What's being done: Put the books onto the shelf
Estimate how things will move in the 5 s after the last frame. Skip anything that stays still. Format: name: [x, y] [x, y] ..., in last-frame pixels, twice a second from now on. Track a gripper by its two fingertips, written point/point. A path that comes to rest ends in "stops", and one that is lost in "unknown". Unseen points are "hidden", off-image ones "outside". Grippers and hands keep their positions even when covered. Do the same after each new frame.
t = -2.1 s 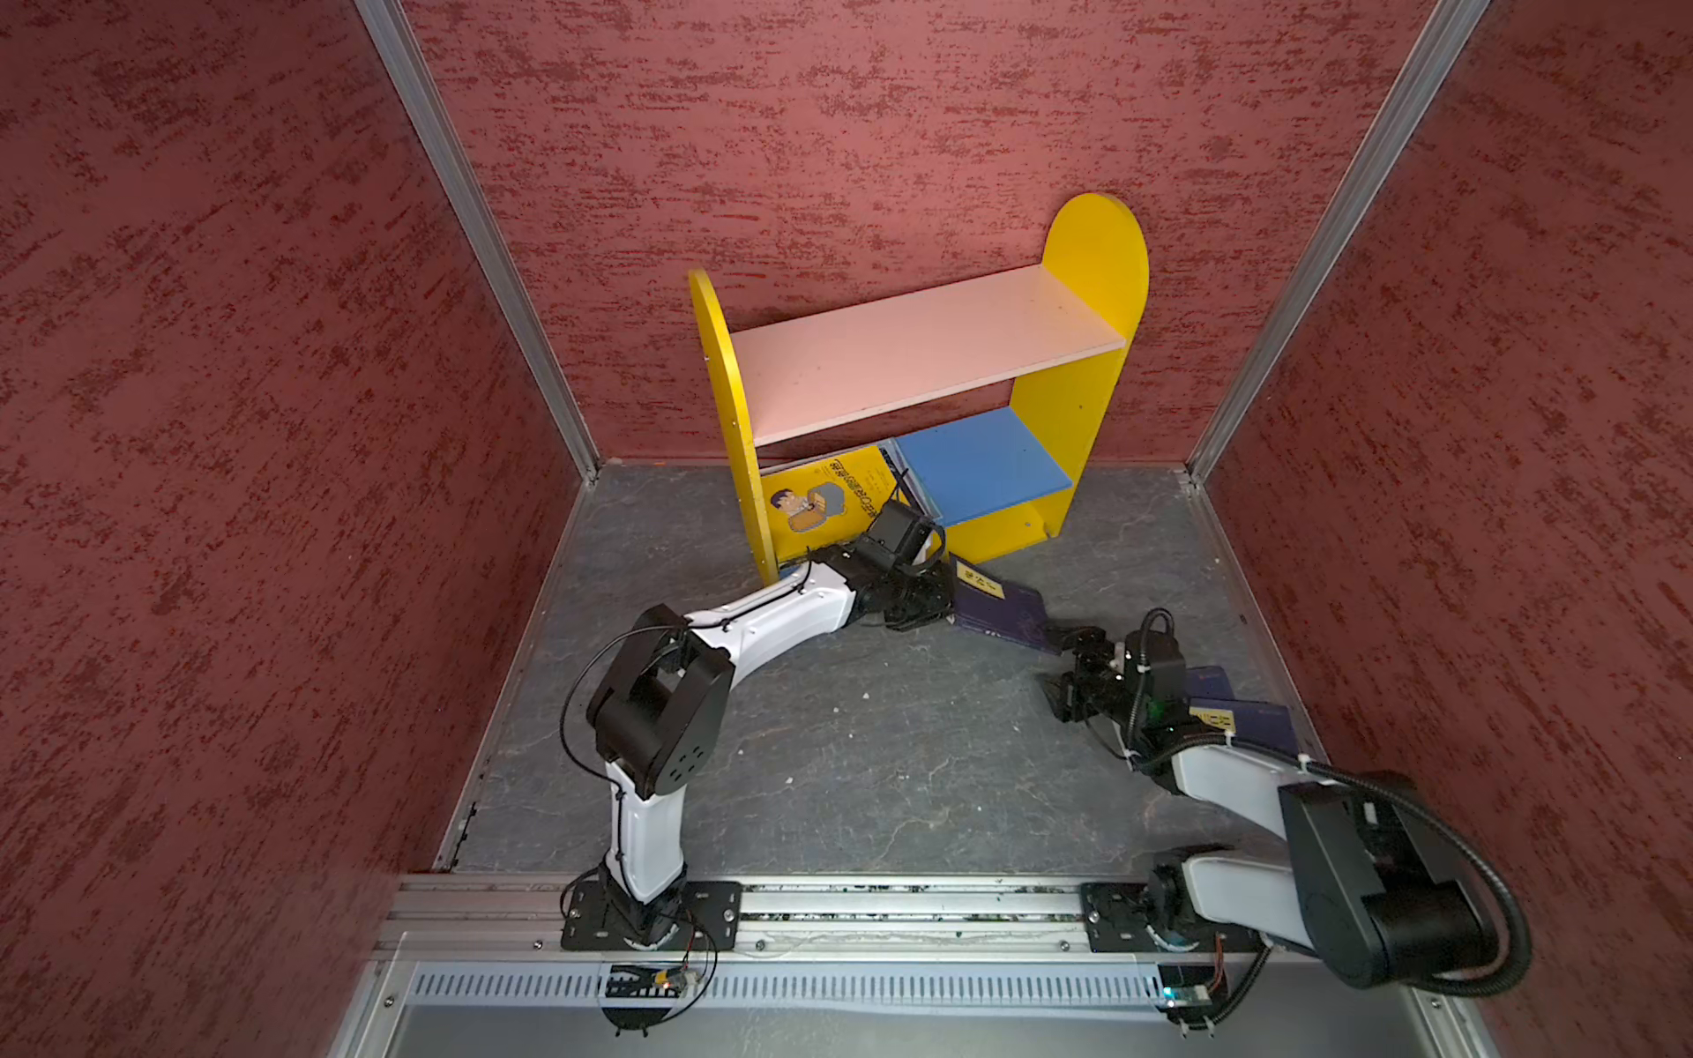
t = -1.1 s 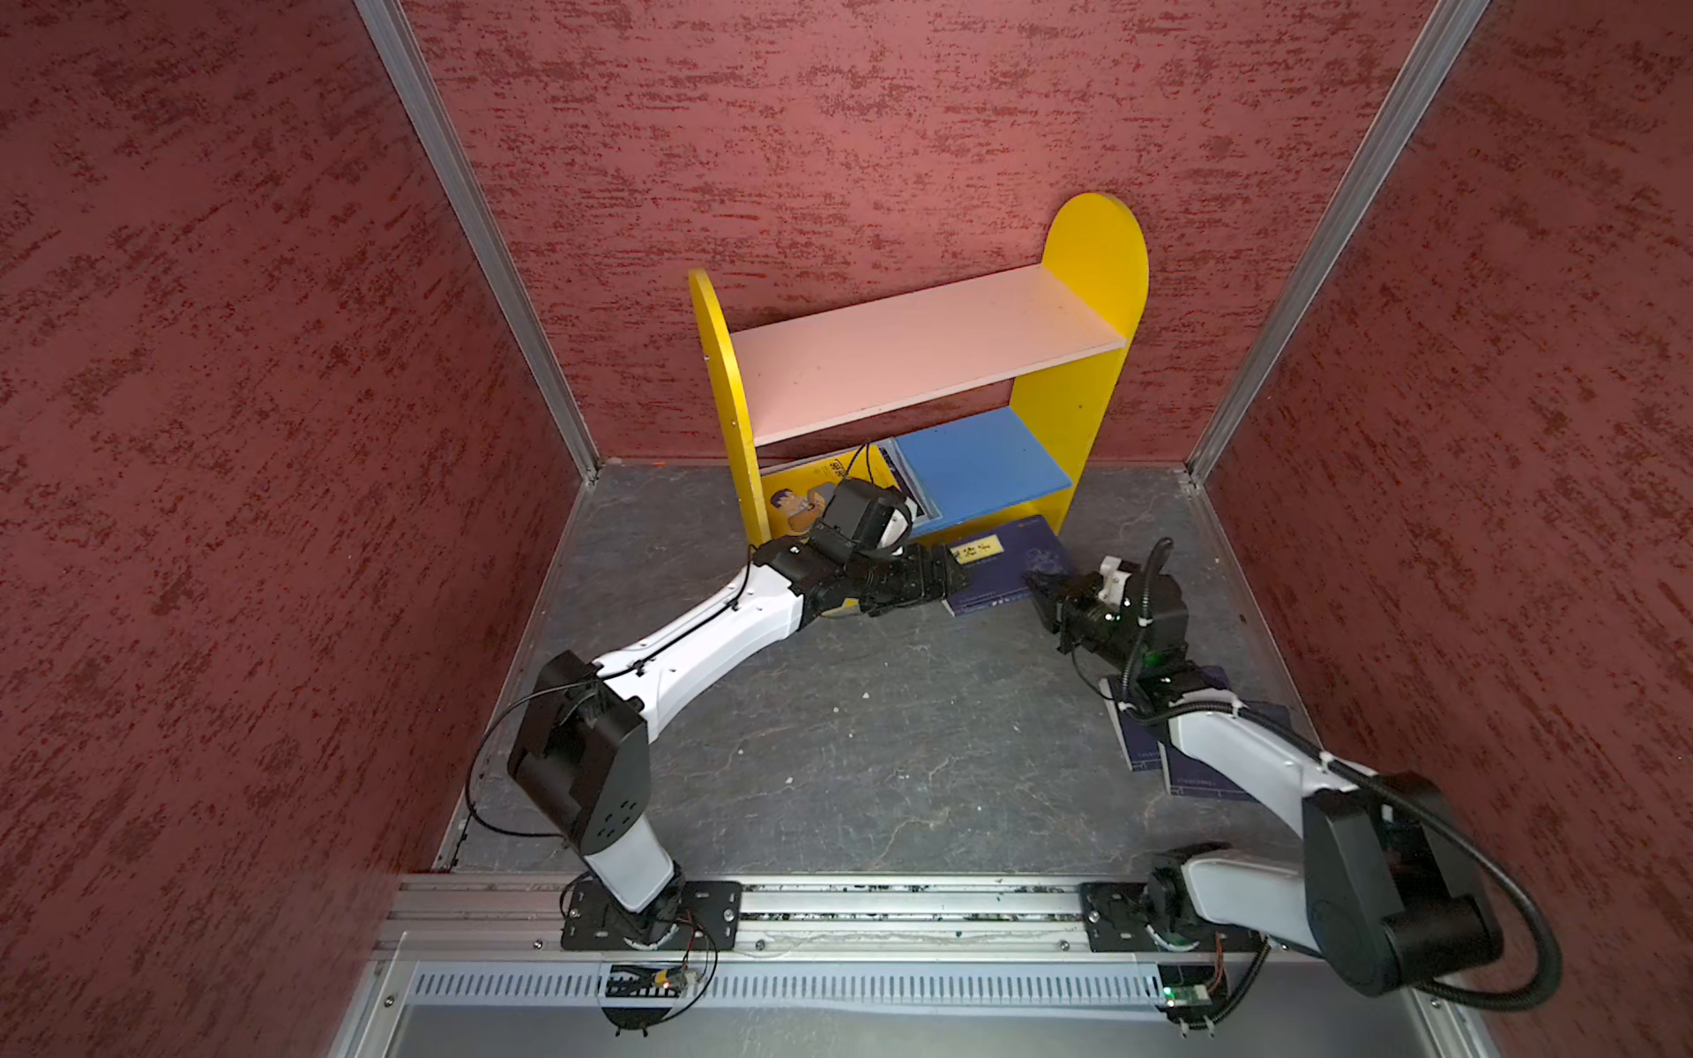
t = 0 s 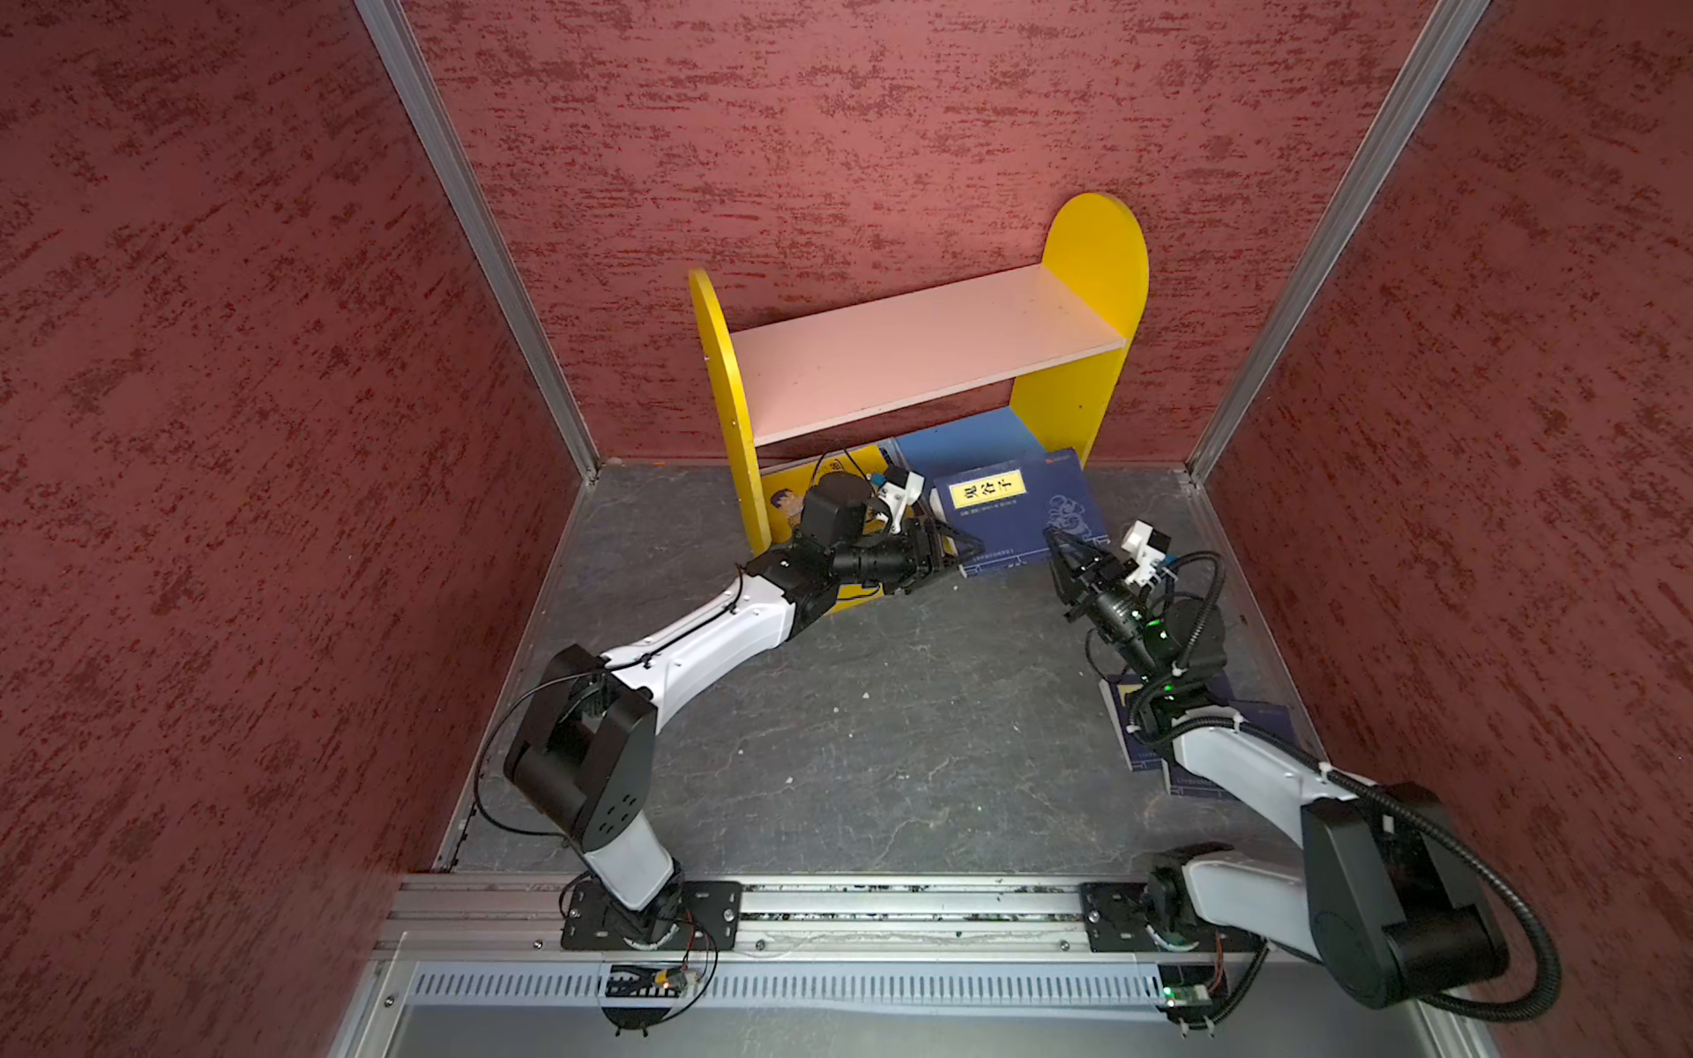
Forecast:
dark blue book with yellow label: [1019, 513] [1021, 518] [1012, 514] [978, 505] [962, 507] [928, 500] [873, 487] [854, 466] [830, 482] stops
robot's left gripper: [961, 563]/[982, 549] [958, 561]/[982, 546] [977, 534]/[980, 533] [936, 524]/[939, 523] [924, 524]/[927, 523] [813, 490]/[855, 489] [682, 568]/[748, 548] [691, 587]/[754, 563] [704, 569]/[763, 543] [717, 564]/[772, 537] [727, 559]/[780, 532]
robot's right gripper: [1046, 530]/[1044, 533] [1048, 530]/[1047, 533] [1042, 531]/[1034, 544] [1029, 515]/[1025, 524] [1019, 519]/[1018, 521] [1007, 493]/[1007, 496] [934, 479]/[934, 482] [905, 465]/[905, 467] [878, 477]/[879, 479] [874, 489]/[874, 492] [870, 491]/[870, 493]

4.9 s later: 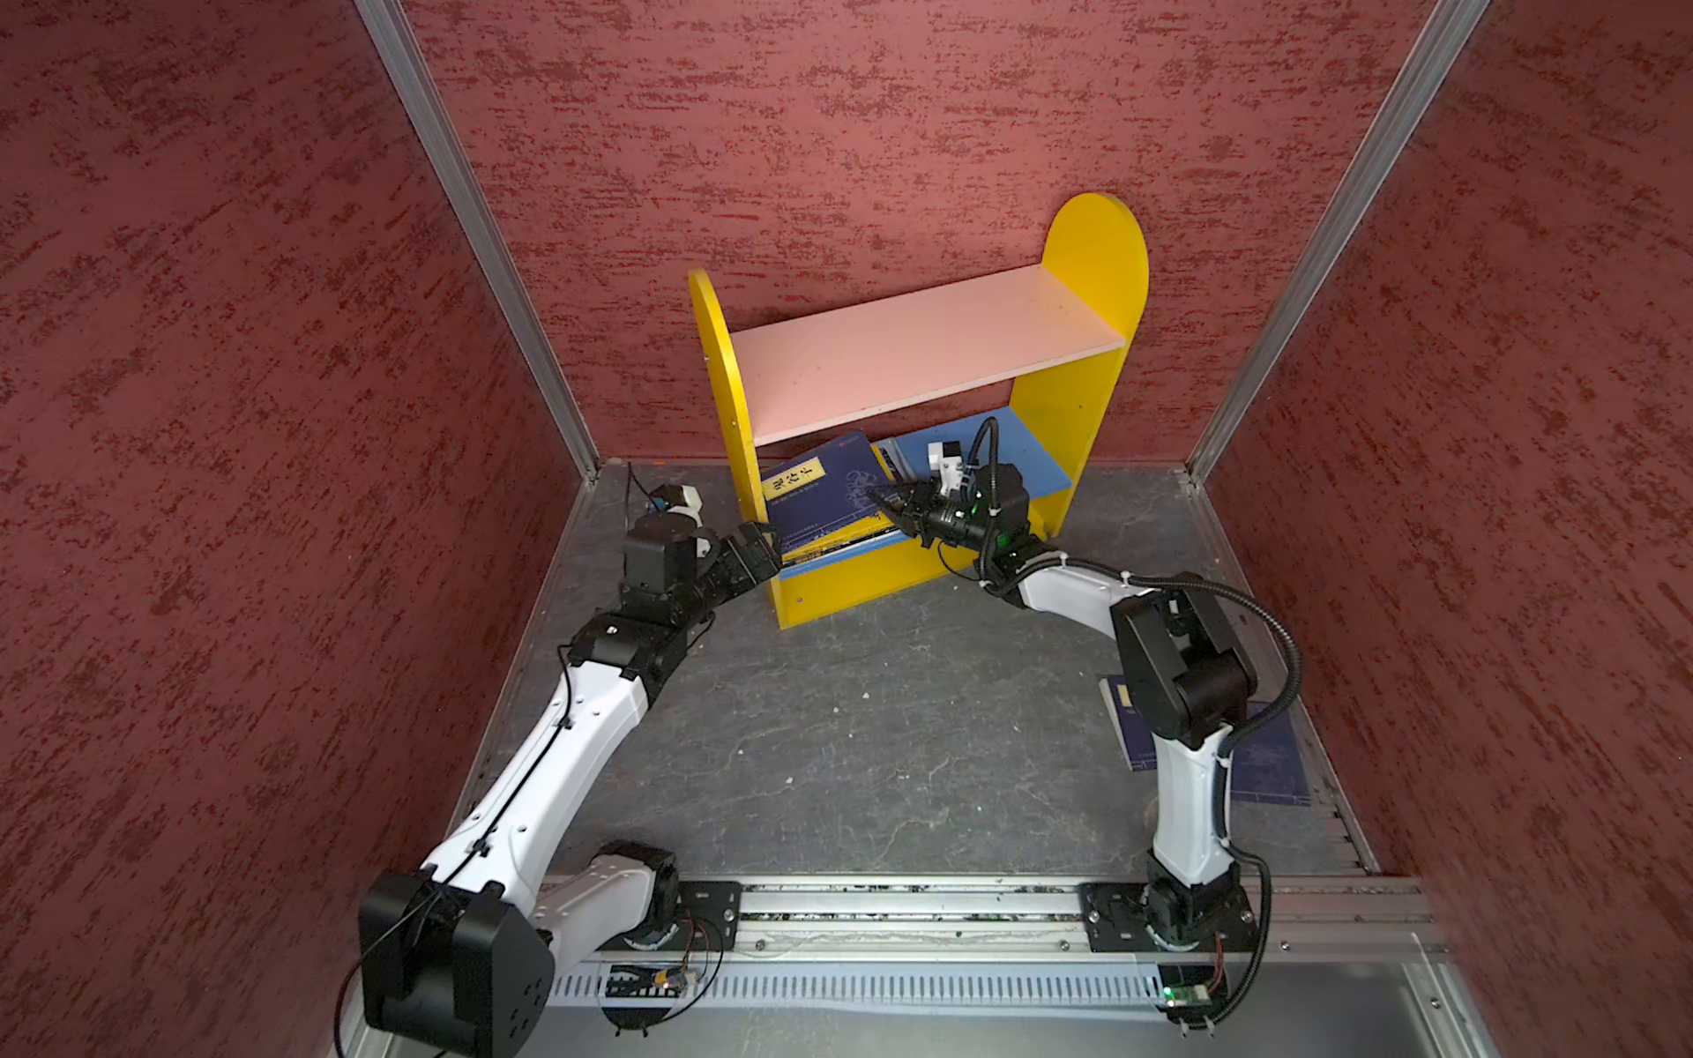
robot's left gripper: [725, 560]/[778, 532] [736, 563]/[788, 534] [741, 560]/[793, 529] [744, 562]/[797, 527] [744, 568]/[795, 530] [744, 568]/[796, 531] [745, 568]/[796, 531] [755, 534]/[805, 499] [763, 531]/[813, 503] [809, 557]/[868, 544] [855, 609]/[919, 613]
robot's right gripper: [871, 491]/[871, 493] [869, 491]/[870, 493] [869, 493]/[870, 496] [869, 495]/[870, 497] [871, 485]/[878, 497] [885, 484]/[896, 494] [892, 488]/[903, 495] [895, 473]/[917, 486] [971, 478]/[1008, 499] [1083, 520]/[1133, 559] [1173, 589]/[1223, 643]

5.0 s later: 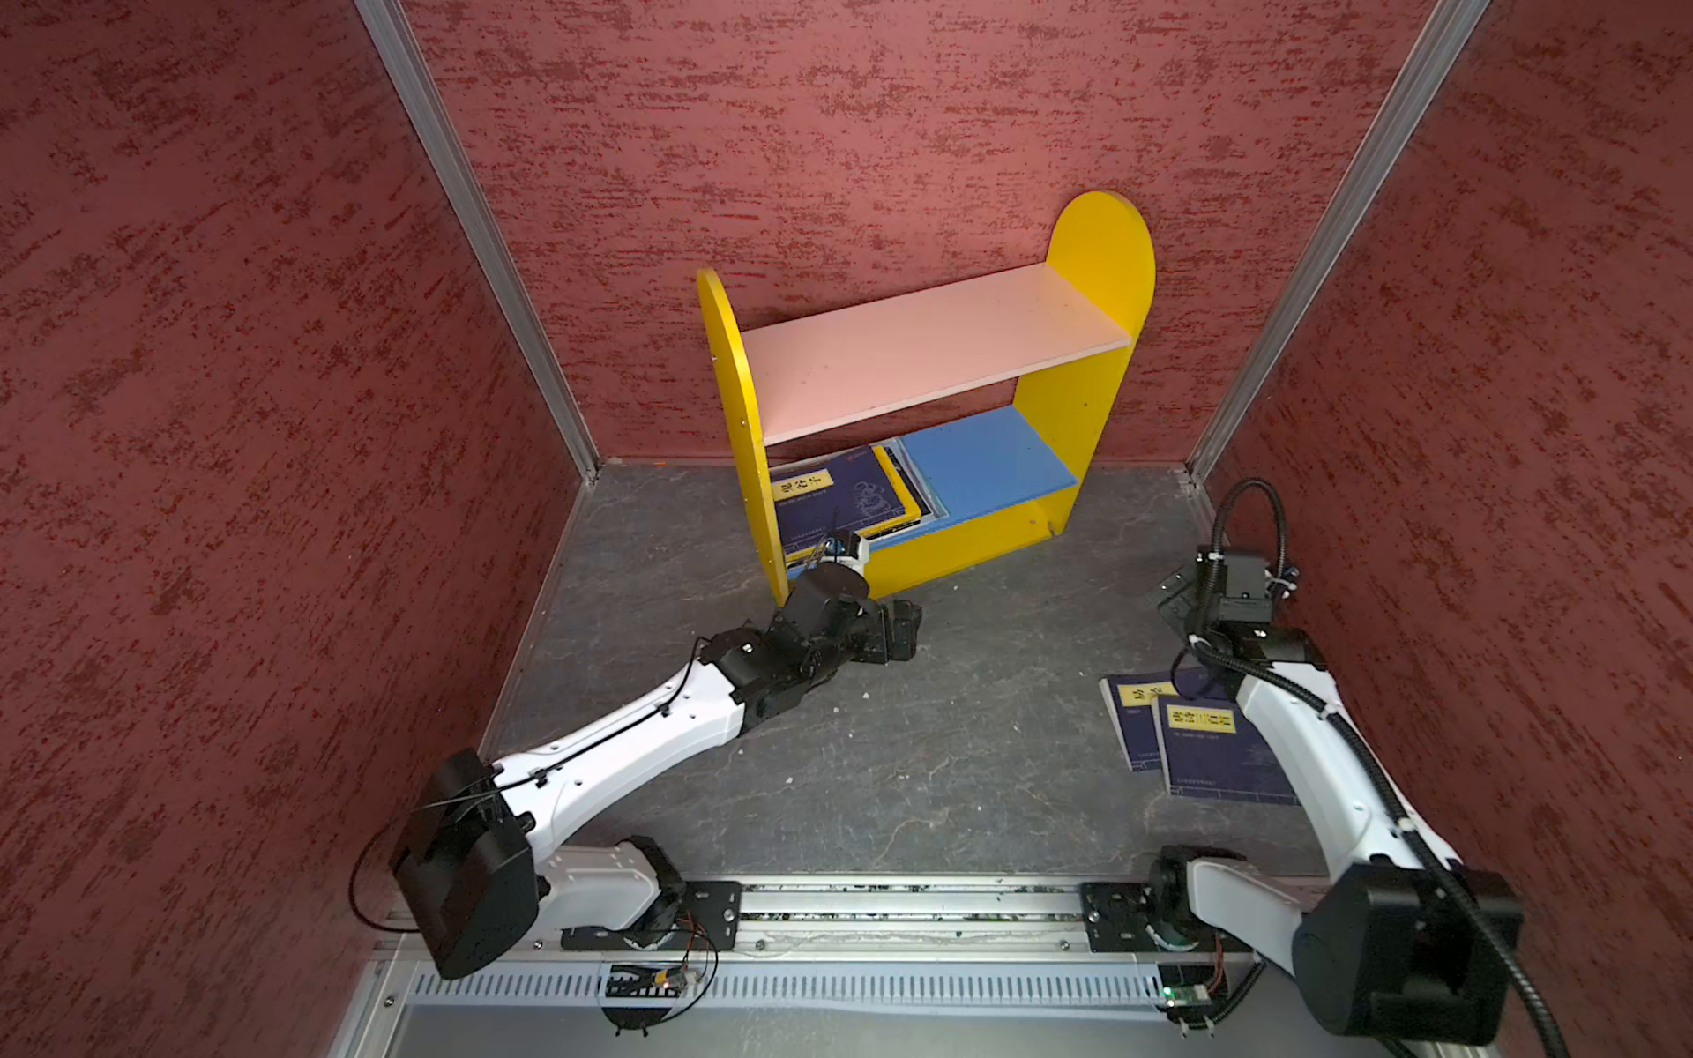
dark blue book with yellow label: [1230, 749] [1230, 749] [1230, 749] [1226, 746] [1214, 740] [1201, 732] [1156, 719] [1100, 706] stops
dark blue book with yellow label: [1174, 717] [1174, 717] [1174, 717] [1171, 716] [1163, 714] [1156, 712] [1115, 705] [1061, 696] stops
robot's left gripper: [855, 609]/[919, 613] [894, 613]/[958, 626] [891, 607]/[955, 618] [887, 606]/[951, 616] [886, 606]/[949, 615] [881, 606]/[945, 615] [879, 611]/[942, 619] [896, 614]/[958, 623] [910, 630]/[972, 645] [901, 621]/[963, 636] [869, 596]/[930, 597]
robot's right gripper: [1173, 590]/[1223, 643] [1284, 706]/[1318, 775] [1278, 722]/[1317, 789] [1251, 696]/[1277, 757] [1255, 700]/[1290, 765] [1254, 712]/[1289, 776] [1173, 658]/[1195, 712] [1149, 669]/[1175, 728] [1134, 690]/[1162, 750] [1119, 670]/[1140, 728] [1129, 670]/[1150, 730]

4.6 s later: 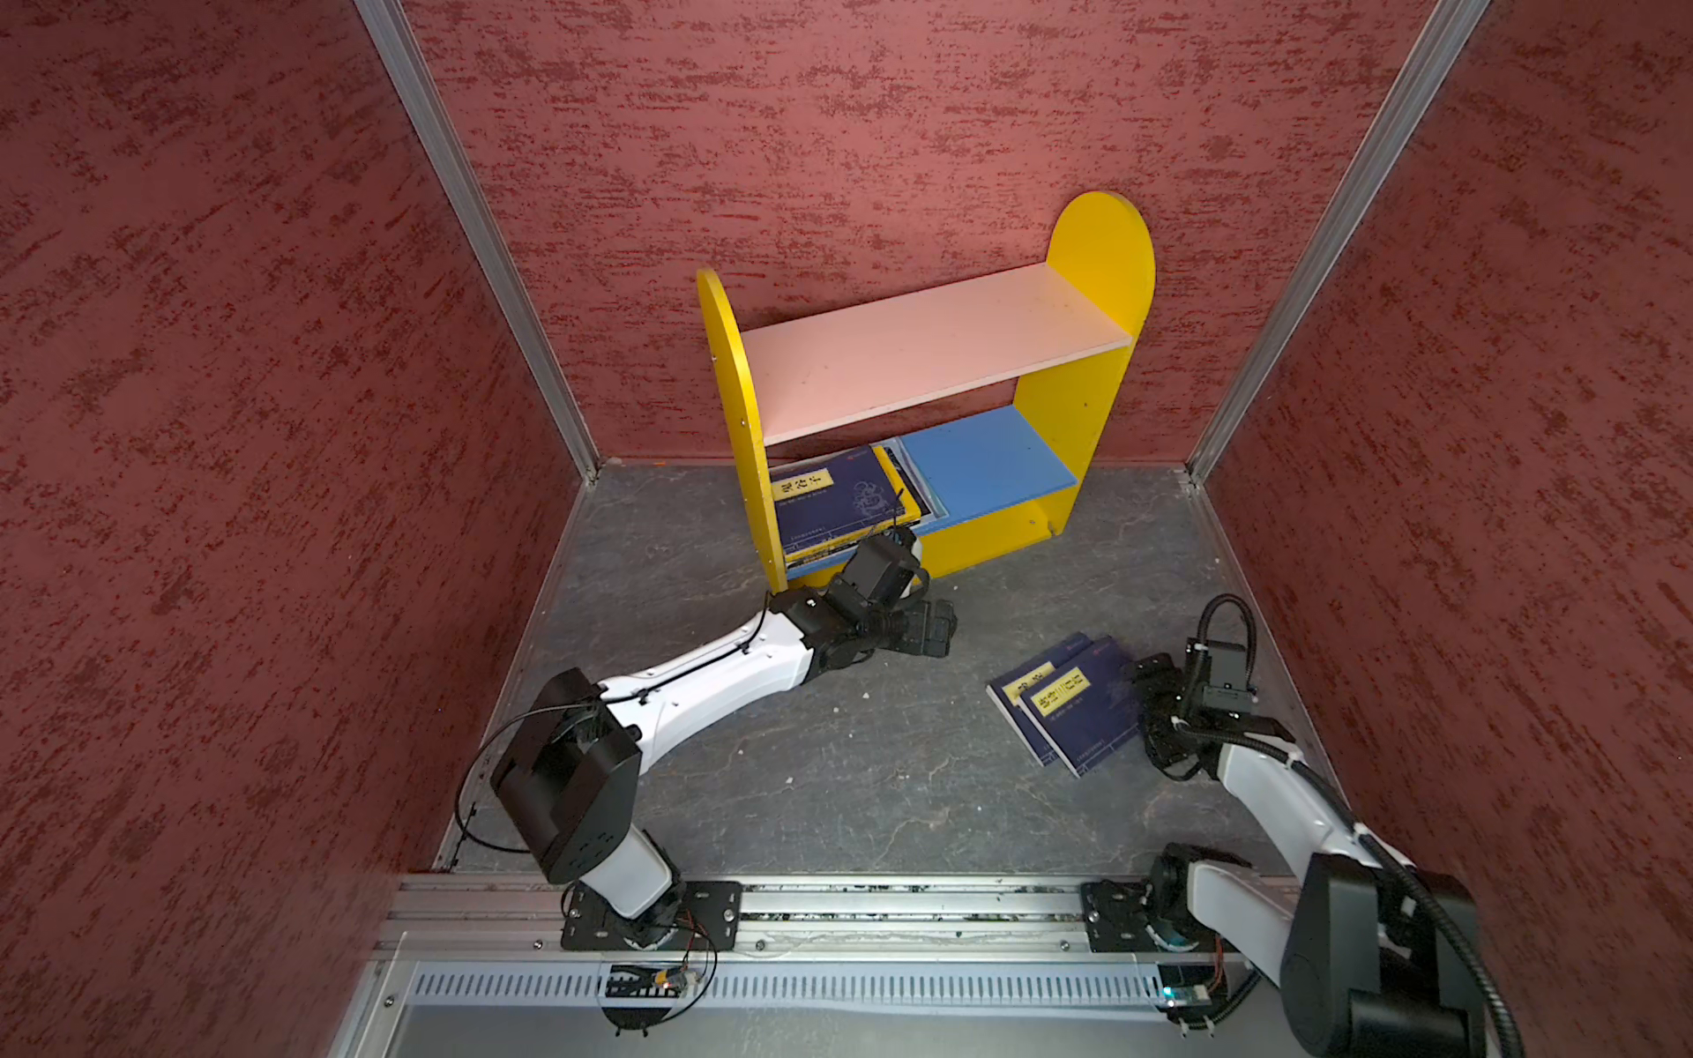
dark blue book with yellow label: [1090, 704] [1090, 704] [1090, 703] [1090, 701] [1087, 698] [1085, 698] [1048, 680] [1017, 661] [1021, 659] [1017, 660] [996, 665]
dark blue book with yellow label: [1061, 696] [1061, 696] [1061, 696] [1061, 696] [1061, 696] [1061, 696] [1040, 686] [1010, 668] [1017, 665] [1015, 666] [996, 670]
robot's left gripper: [891, 613]/[954, 624] [873, 597]/[933, 599] [882, 599]/[941, 600] [885, 602]/[941, 608] [872, 582]/[930, 589] [902, 619]/[960, 632] [918, 616]/[976, 632] [913, 624]/[972, 638] [920, 650]/[979, 668] [915, 685]/[972, 703] [904, 667]/[960, 675]
robot's right gripper: [1122, 671]/[1143, 730] [1128, 673]/[1150, 733] [1126, 673]/[1148, 732] [1126, 661]/[1147, 719] [1121, 648]/[1145, 704] [1110, 663]/[1134, 719] [1079, 654]/[1094, 710] [1032, 643]/[1045, 701] [1091, 591]/[1127, 640] [1045, 618]/[1084, 653] [1010, 649]/[1049, 681]

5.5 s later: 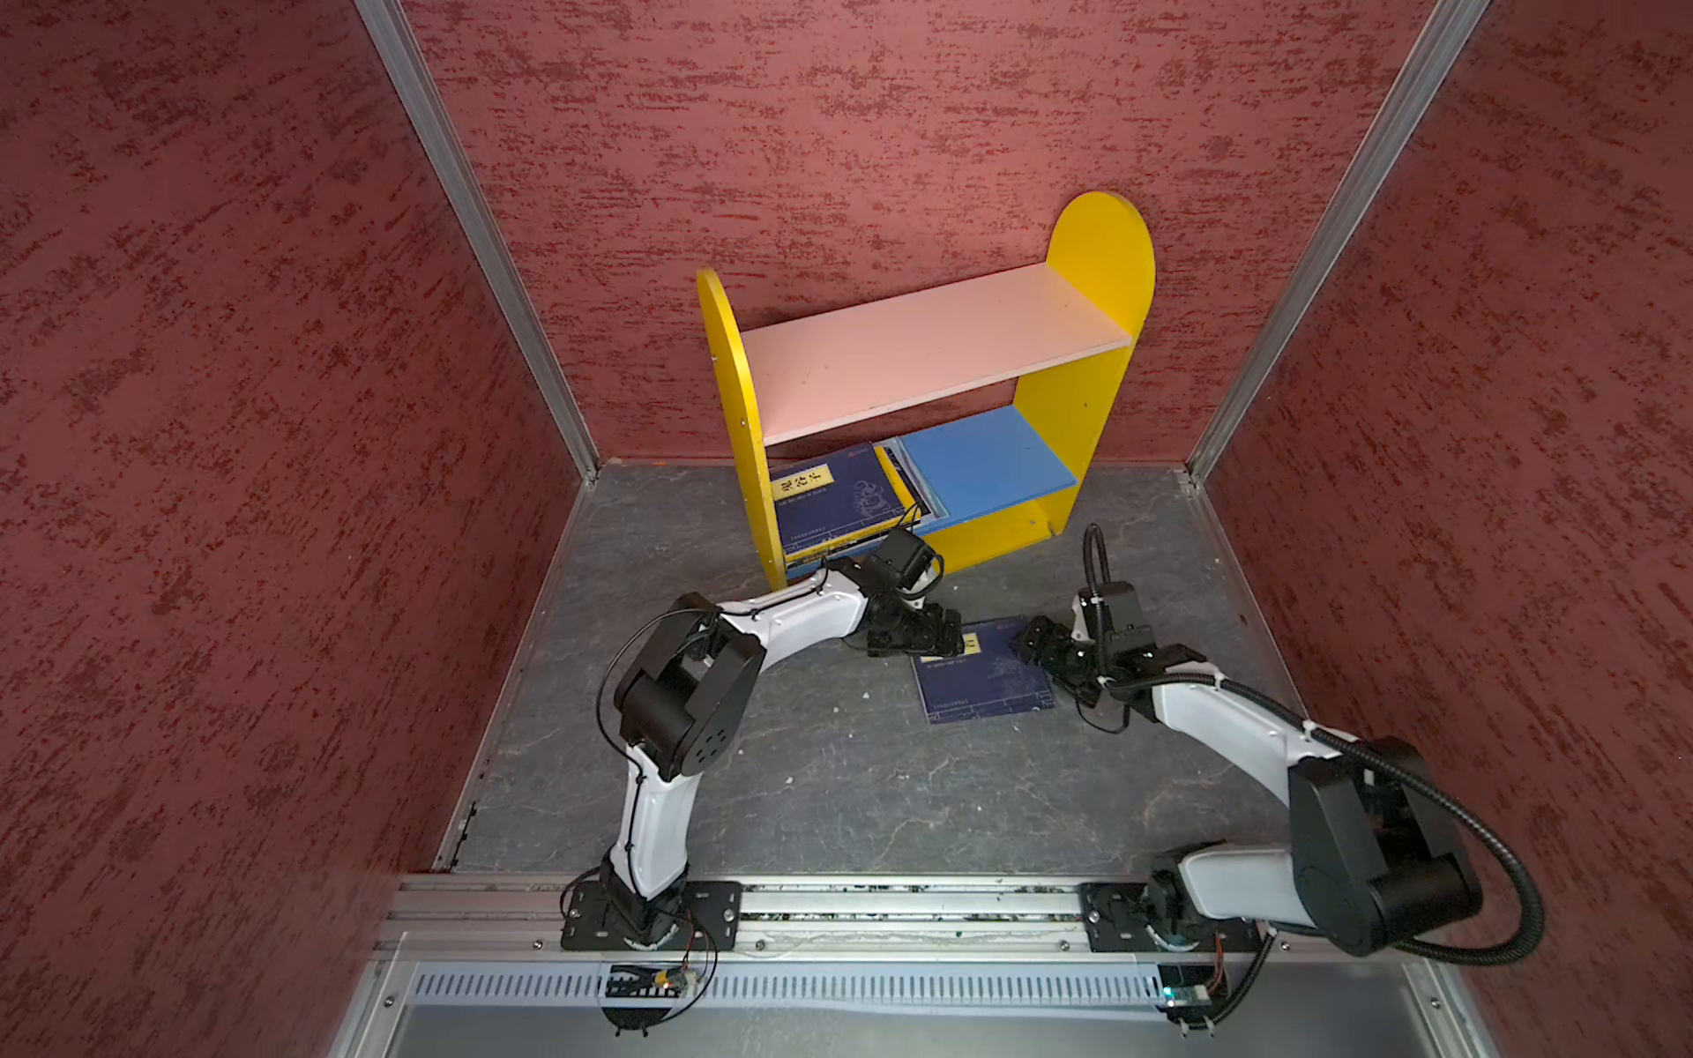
dark blue book with yellow label: [981, 667] [976, 667] [966, 663] [957, 650] [955, 647] [955, 644] [960, 635] [963, 632] [944, 651] stops
dark blue book with yellow label: [984, 672] [976, 672] [968, 669] [957, 655] stops
robot's left gripper: [909, 650]/[962, 650] [903, 663]/[957, 664] [903, 669]/[956, 669] [914, 630]/[965, 624] [910, 624]/[967, 618] [915, 615]/[976, 615] [919, 603]/[949, 600] [926, 588]/[937, 586] [930, 584]/[932, 584] [915, 617]/[926, 615] [892, 634]/[926, 629]
robot's right gripper: [1010, 645]/[1051, 674] [993, 646]/[1033, 671] [984, 645]/[1022, 667] [974, 638]/[1009, 659] [967, 635]/[1004, 656] [962, 631]/[1000, 653] [958, 618]/[995, 642] [958, 601]/[993, 628] [974, 599]/[1010, 629] [972, 611]/[1005, 642] [966, 611]/[999, 642]

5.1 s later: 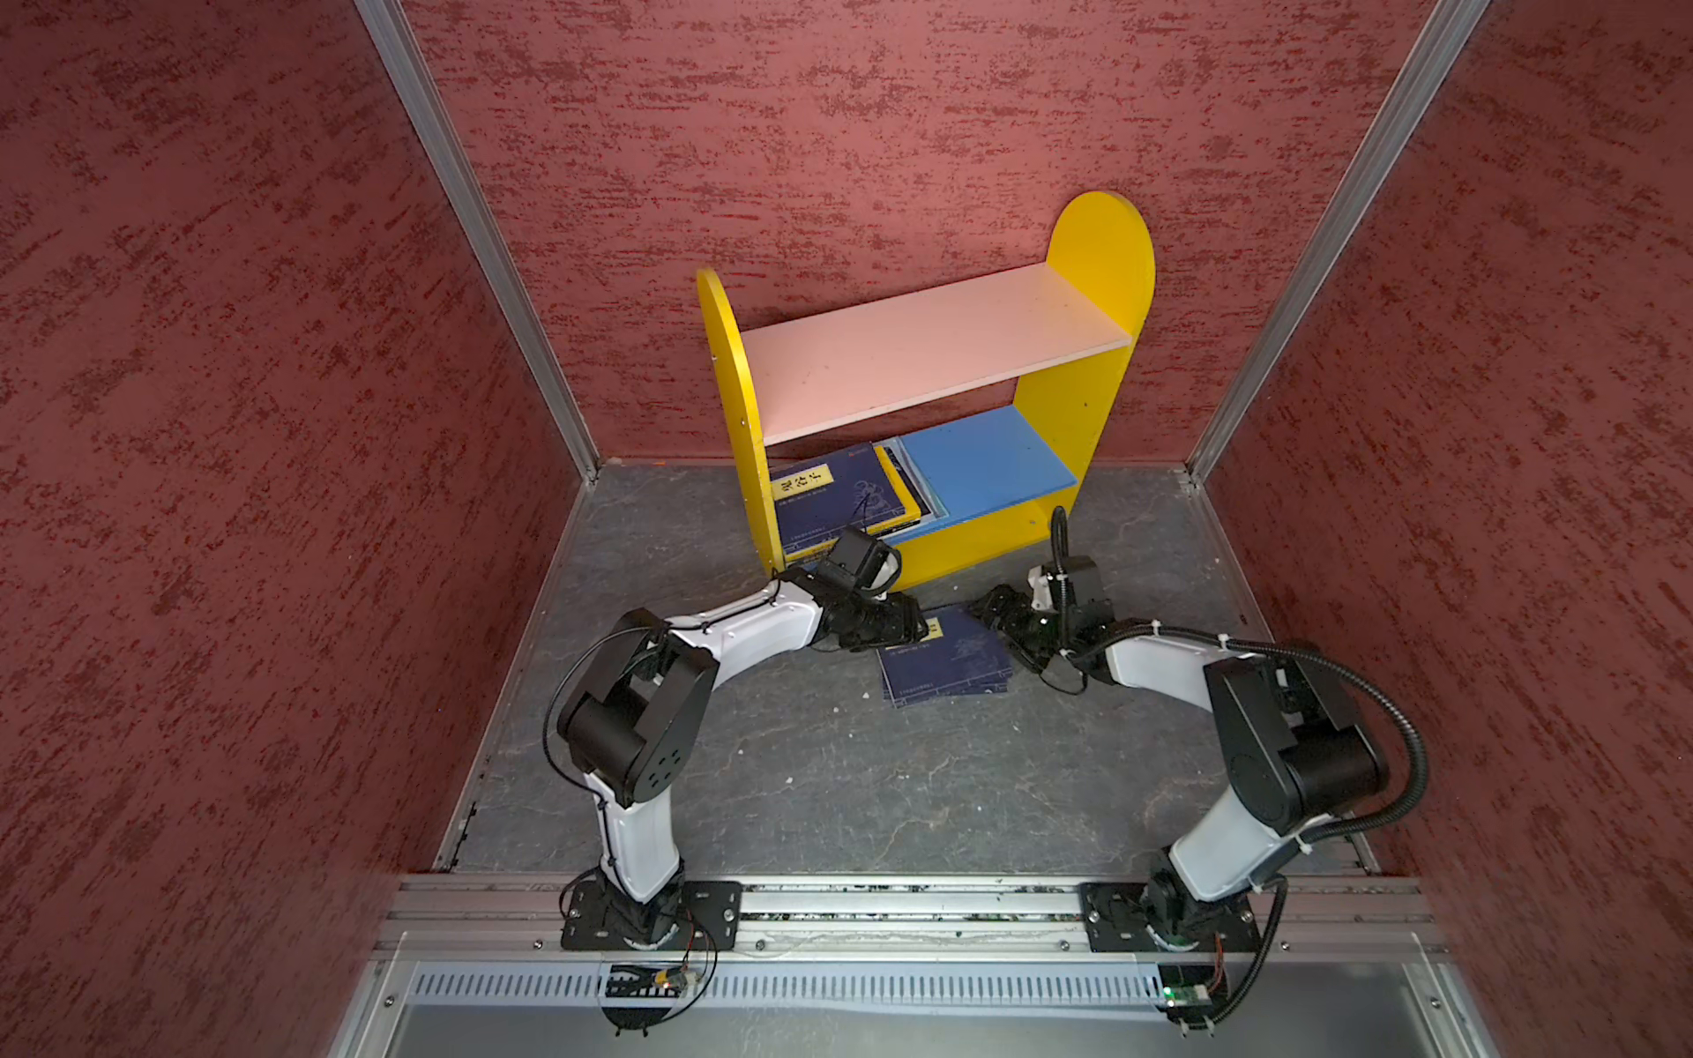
dark blue book with yellow label: [944, 651] [940, 649] [936, 648] [936, 648] [935, 648] [930, 647] [923, 643] [923, 635] [931, 619] stops
robot's left gripper: [891, 636]/[927, 631] [889, 634]/[927, 628] [880, 638]/[921, 631] [856, 651]/[898, 645] [845, 663]/[887, 655] [867, 659]/[904, 649] [863, 646]/[901, 637] [877, 616]/[902, 611] [892, 594]/[896, 593] stops

